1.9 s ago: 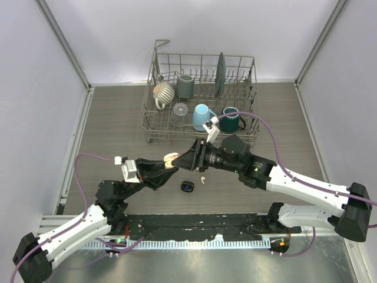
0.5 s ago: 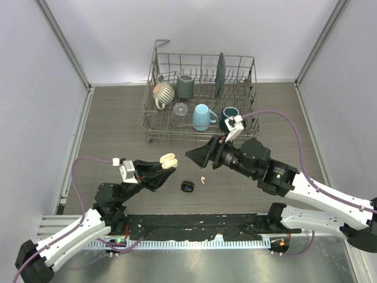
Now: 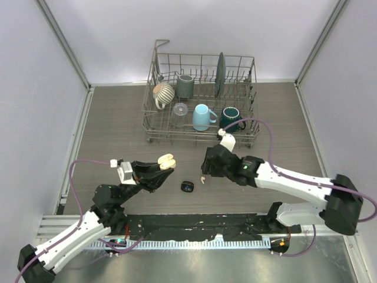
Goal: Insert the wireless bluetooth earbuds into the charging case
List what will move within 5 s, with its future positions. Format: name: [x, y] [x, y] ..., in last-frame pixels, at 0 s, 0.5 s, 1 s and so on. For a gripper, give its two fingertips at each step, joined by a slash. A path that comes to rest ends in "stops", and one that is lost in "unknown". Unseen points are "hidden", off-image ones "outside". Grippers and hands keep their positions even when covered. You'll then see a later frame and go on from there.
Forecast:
robot's right gripper: [203, 167]/[213, 168] [200, 176]/[209, 176] [201, 177]/[208, 177] [201, 178]/[207, 178] [201, 178]/[206, 178] [200, 177]/[206, 177] [204, 176]/[209, 176] [205, 178]/[214, 178] [205, 179]/[211, 179] stops

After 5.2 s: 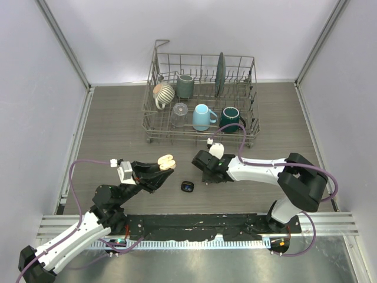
cream earbud: [207, 182] hidden hidden [195, 156] [182, 157] hidden hidden hidden hidden hidden hidden
robot's right gripper: [206, 178]/[210, 178] [209, 165]/[213, 165] [207, 154]/[211, 153] [194, 153]/[197, 152] [178, 160]/[181, 157] [170, 162]/[173, 160] stops

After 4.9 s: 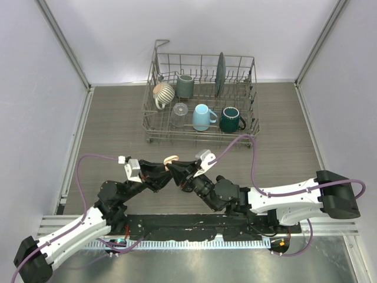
cream charging case: [171, 163] [171, 162] [171, 162] [171, 162] [173, 163] [175, 164] [179, 165] [184, 167] [183, 166] [172, 171] [173, 175]
cream earbud: hidden hidden [173, 166] [174, 165] [176, 166] [178, 167] [183, 168] [187, 169] hidden hidden hidden
robot's left gripper: [175, 164]/[177, 169] [175, 164]/[177, 168] [175, 164]/[178, 169] [175, 164]/[177, 169] [175, 165]/[177, 170] [178, 166]/[180, 171] [183, 166]/[185, 171] [186, 168]/[188, 173] [184, 165]/[186, 170] [173, 174]/[176, 175] [171, 182]/[174, 181]
robot's right gripper: [168, 164]/[171, 161] [168, 166]/[173, 162] [167, 166]/[176, 159] [178, 160]/[192, 152] [210, 142]/[225, 145] [193, 143]/[211, 144] [180, 149]/[195, 148] [179, 158]/[193, 156] [189, 163]/[202, 162] [206, 162]/[220, 167] [205, 164]/[220, 169]

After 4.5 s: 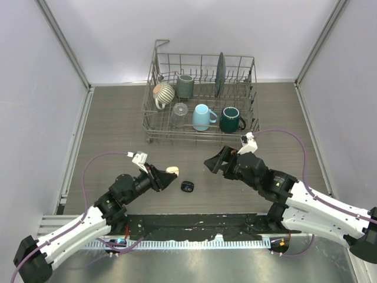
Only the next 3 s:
cream charging case: [172, 172] [173, 176] [173, 179] [173, 183] stops
robot's left gripper: [173, 173]/[176, 174] [171, 181]/[174, 181] [174, 185]/[177, 184] [171, 184]/[177, 183] [161, 180]/[177, 175] [153, 167]/[170, 162] [143, 162]/[161, 157]
robot's right gripper: [206, 162]/[220, 167] [205, 164]/[220, 169] [205, 164]/[220, 169] [205, 164]/[220, 169] [207, 164]/[222, 169] [217, 164]/[234, 168] [223, 155]/[240, 160]

